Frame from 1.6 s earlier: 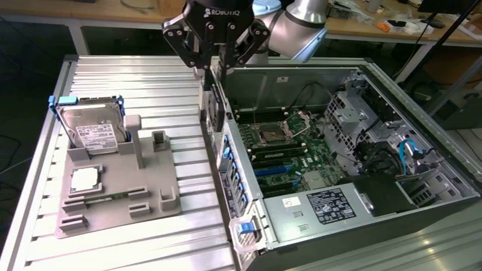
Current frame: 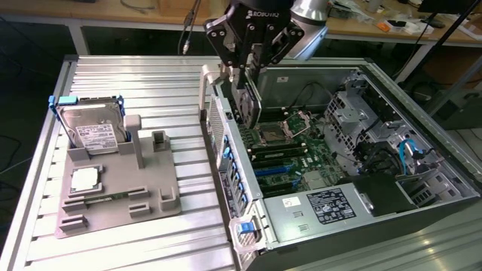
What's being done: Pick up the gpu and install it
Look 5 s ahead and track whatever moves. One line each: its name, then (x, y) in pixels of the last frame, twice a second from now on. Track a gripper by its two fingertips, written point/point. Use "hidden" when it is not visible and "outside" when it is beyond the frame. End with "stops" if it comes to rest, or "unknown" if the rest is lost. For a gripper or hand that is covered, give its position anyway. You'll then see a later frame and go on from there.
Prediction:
graphics card with black fan: (246, 98) (259, 97) (272, 96) (284, 95) (297, 93) (309, 92) (318, 91) stops
gripper: (252, 84)/(242, 84) (265, 83)/(255, 84) (277, 83)/(267, 84) (290, 83)/(281, 84) (302, 83)/(293, 84) (314, 83)/(305, 83) (327, 82)/(318, 83) stops

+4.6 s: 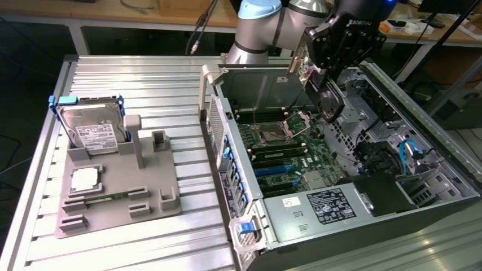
graphics card with black fan: (320, 90) (319, 89) (318, 89) (317, 88) (316, 87) (314, 86) (313, 86) (312, 86) stops

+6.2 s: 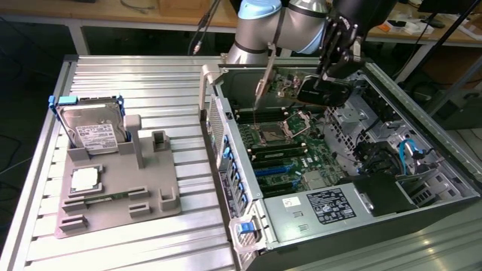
graphics card with black fan: (306, 87) (305, 89) (303, 91) (302, 95) (301, 99) (299, 102) (297, 105) (297, 108) (292, 123) (285, 148) (284, 151)
gripper: (318, 80)/(320, 87) (317, 81)/(319, 88) (315, 83)/(319, 90) (314, 85)/(318, 92) (313, 88)/(318, 95) (312, 92)/(317, 98) (311, 96)/(315, 102) (310, 100)/(314, 106) (308, 116)/(312, 122) (294, 140)/(298, 147) (290, 148)/(293, 154)

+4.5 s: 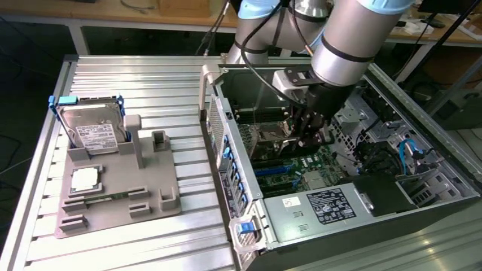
graphics card with black fan: (285, 148) (284, 151) (282, 154) (281, 157) (279, 159) stops
gripper: (294, 140)/(298, 147) (290, 148)/(293, 154) (286, 151)/(289, 158) (285, 152)/(287, 159) (283, 153)/(286, 160) (282, 154)/(284, 160) stops

